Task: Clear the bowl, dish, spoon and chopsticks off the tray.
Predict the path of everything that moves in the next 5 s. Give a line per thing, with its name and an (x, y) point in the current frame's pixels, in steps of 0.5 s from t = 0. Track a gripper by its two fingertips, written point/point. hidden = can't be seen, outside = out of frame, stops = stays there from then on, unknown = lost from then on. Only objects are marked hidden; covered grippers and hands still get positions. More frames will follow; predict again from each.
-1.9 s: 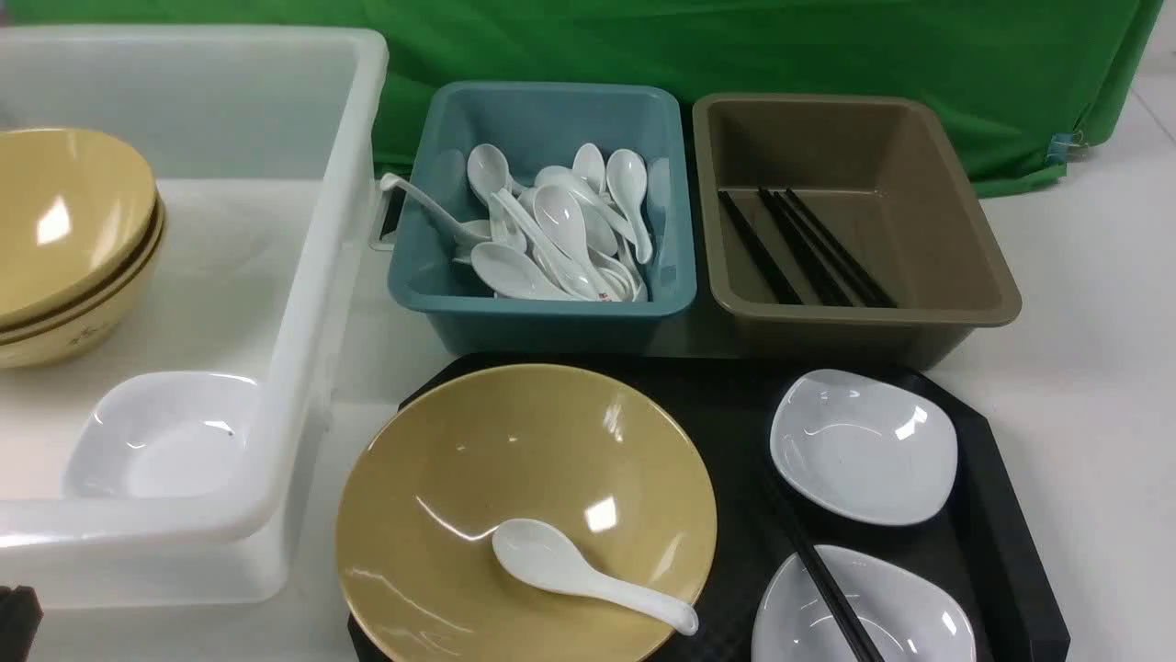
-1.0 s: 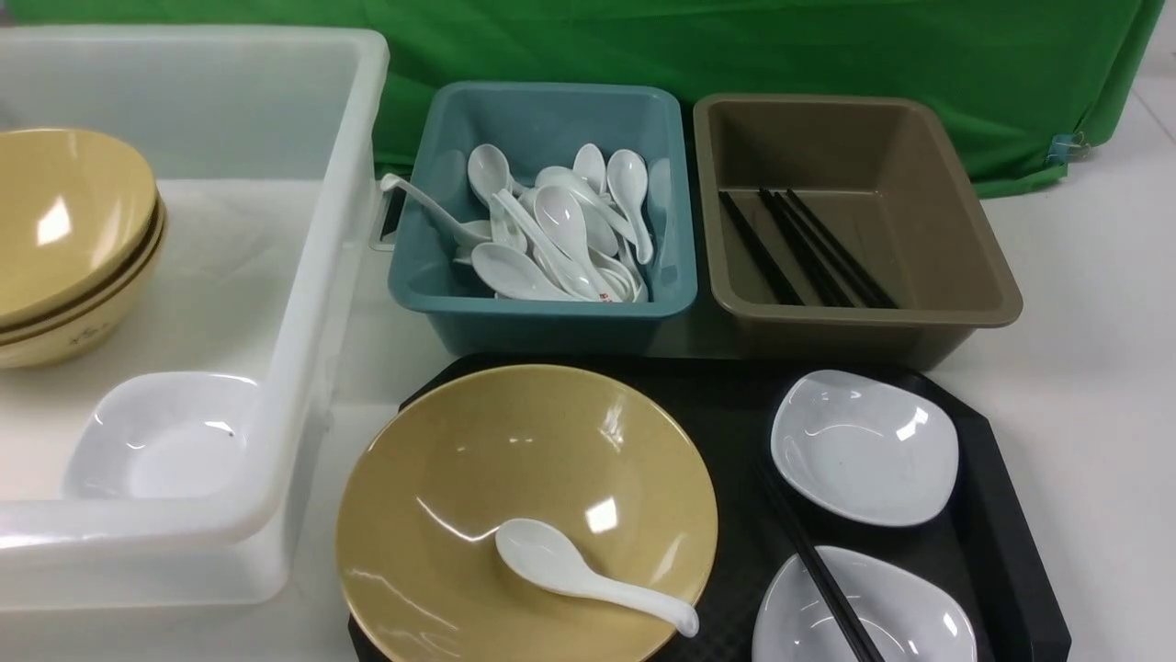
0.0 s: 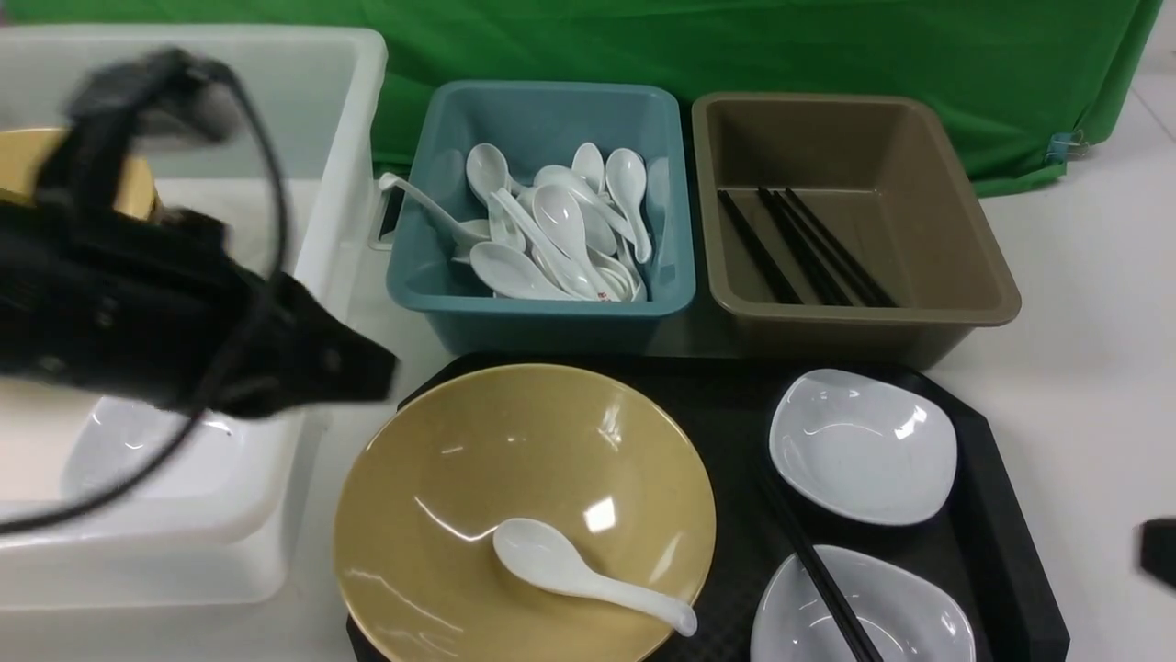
black chopsticks: (831, 592) (831, 592) (835, 597) (855, 477) (937, 158) (898, 192) (859, 226) (836, 246) stops
white soup spoon: (588, 576) (588, 576) (588, 576) (588, 576) (588, 576) (588, 576) (588, 576) (588, 552) (584, 372) (581, 193) (581, 227)
robot's left gripper: (371, 375)/(371, 375) (494, 574)/(494, 574) (587, 529)/(587, 530) (601, 483)/(601, 483) (638, 101)/(639, 101) (636, 306)/(637, 307) (519, 522)/(525, 529) (584, 516)/(613, 617) (612, 555)/(616, 569) (611, 202)/(620, 204) (581, 124)/(611, 128)
robot's right gripper: (1156, 547)/(1156, 547) (857, 659)/(906, 625) outside/(877, 655) (883, 619)/(897, 610) (903, 122)/(918, 119) (818, 223)/(840, 219) (943, 206)/(946, 205) (1039, 354)/(1040, 353) (1094, 342)/(1095, 341) (1044, 318)/(1045, 317) (965, 320)/(966, 318)

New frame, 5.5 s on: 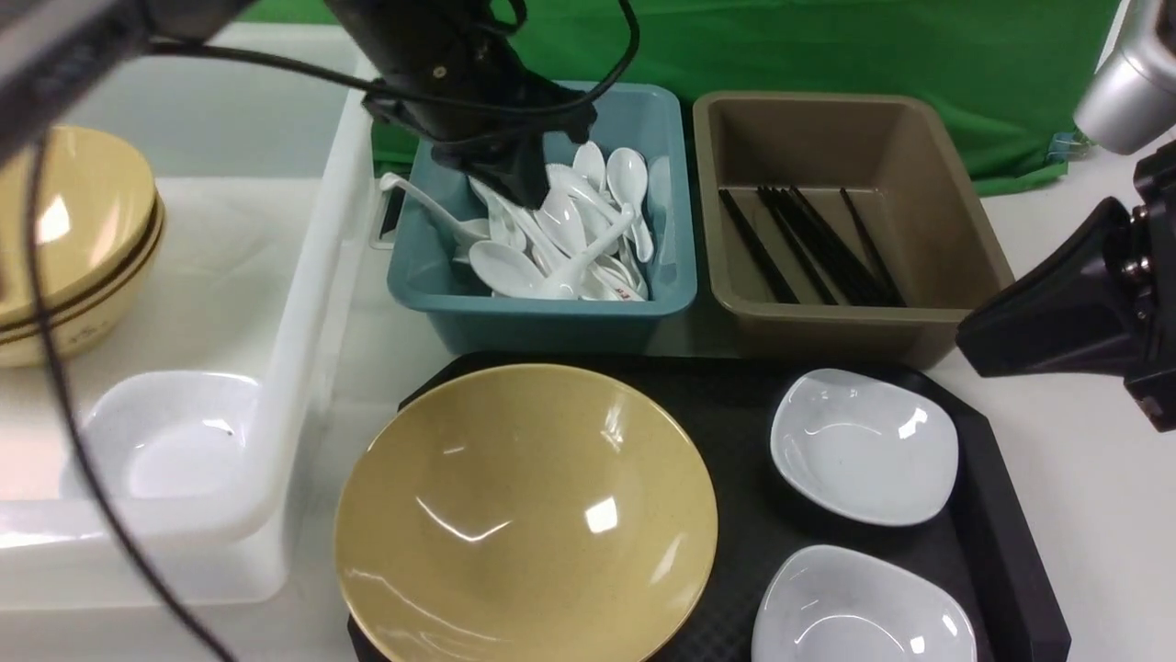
large tan bowl: (526, 519) (526, 519) (526, 519) (541, 441) (556, 363) (153, 92) (19, 123) (15, 180) (18, 213) stops
small white dish: (864, 625) (864, 625) (864, 625) (864, 625) (864, 625) (864, 625) (864, 625) (864, 625) (864, 625) (864, 625) (840, 620)
robot's left gripper: (527, 198)/(532, 199) (419, 369)/(459, 384) (441, 399)/(490, 423) (492, 455)/(498, 457) (458, 329)/(460, 329) outside outside outside outside (465, 218)/(465, 218) (471, 472)/(471, 473)
robot's right gripper: (968, 351)/(968, 350) (920, 392)/(920, 390) (860, 427)/(860, 425) (859, 420)/(859, 418) (855, 404)/(855, 403) (621, 90)/(622, 88) outside outside outside (921, 580)/(958, 540) outside/(822, 640)

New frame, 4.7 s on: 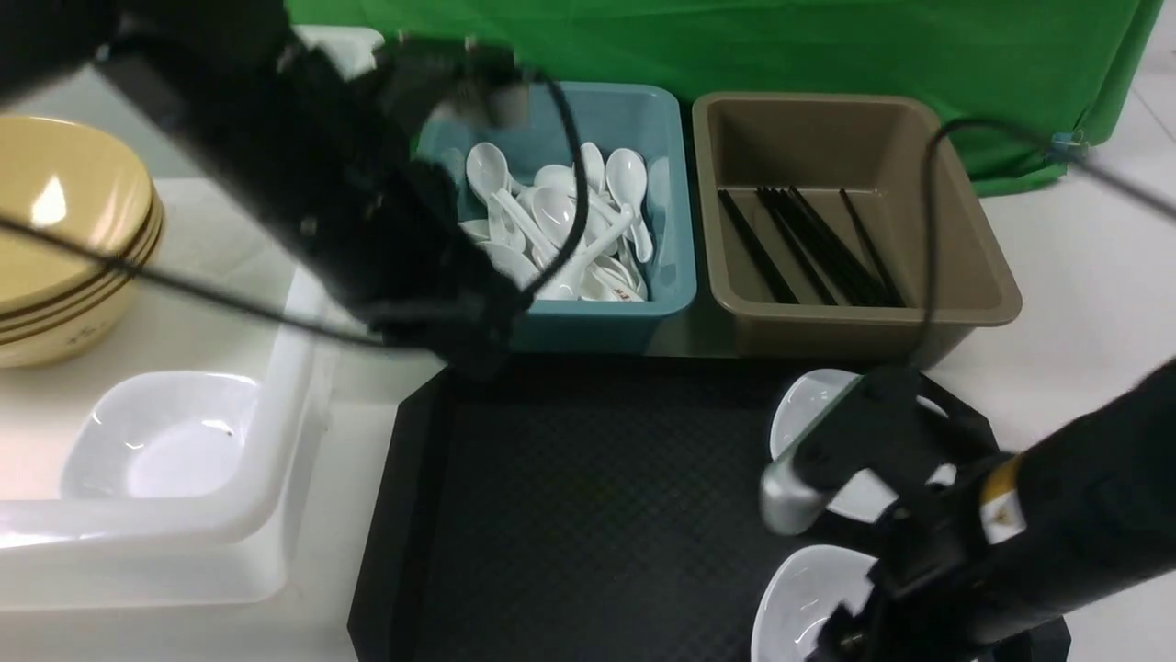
small white dish: (864, 625) (824, 617) (784, 608) (725, 520) (464, 241) (310, 252) (232, 355) (169, 438) stops
small white dish: (864, 447) (864, 447) (864, 447) (864, 447) (864, 447) (864, 447) (864, 447) (864, 447) (864, 447) (864, 447) (728, 384)
robot's left gripper: (483, 343)/(483, 344) (479, 519)/(479, 519) (460, 507)/(460, 507) (371, 399)/(371, 399) (72, 235)/(73, 235) outside outside (36, 274)/(39, 273) (486, 405)/(487, 406) (552, 427)/(553, 428) (455, 281)/(457, 282)
robot's right gripper: outside/(887, 595) outside/(809, 656) outside (715, 566)/(719, 562) (460, 206)/(465, 202) (113, 282)/(118, 278) (108, 403)/(145, 362) (388, 180)/(390, 178) (778, 477)/(817, 438) (779, 527)/(811, 496) (730, 376)/(733, 373)

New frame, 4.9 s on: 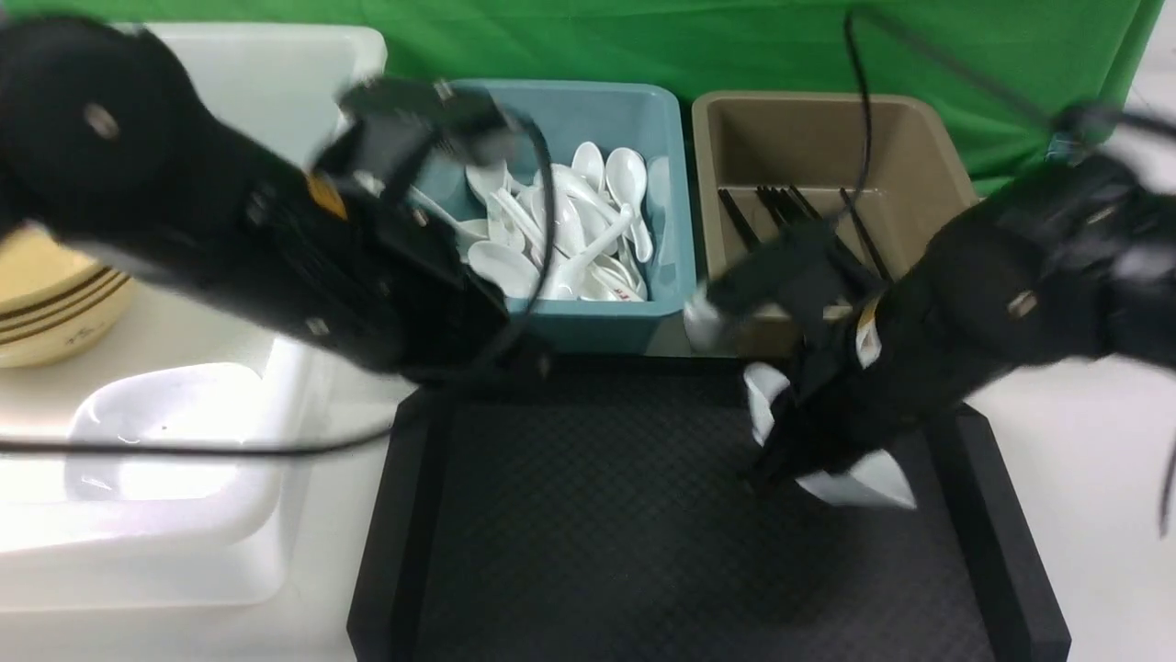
small white dish: (827, 440) (331, 162) (149, 348) (153, 378) (157, 408) (160, 427) stops
robot's left gripper: (506, 350)/(508, 350) outside outside outside (179, 171)/(182, 172) (240, 245)/(242, 246) (174, 395)/(176, 396) (172, 393)/(174, 394) (28, 498)/(31, 498) (41, 595)/(44, 595) (40, 595)/(43, 595)
robot's right gripper: (784, 453)/(788, 450) (289, 169)/(293, 166) (119, 381)/(123, 376) (132, 424)/(181, 370) outside outside outside outside outside outside outside

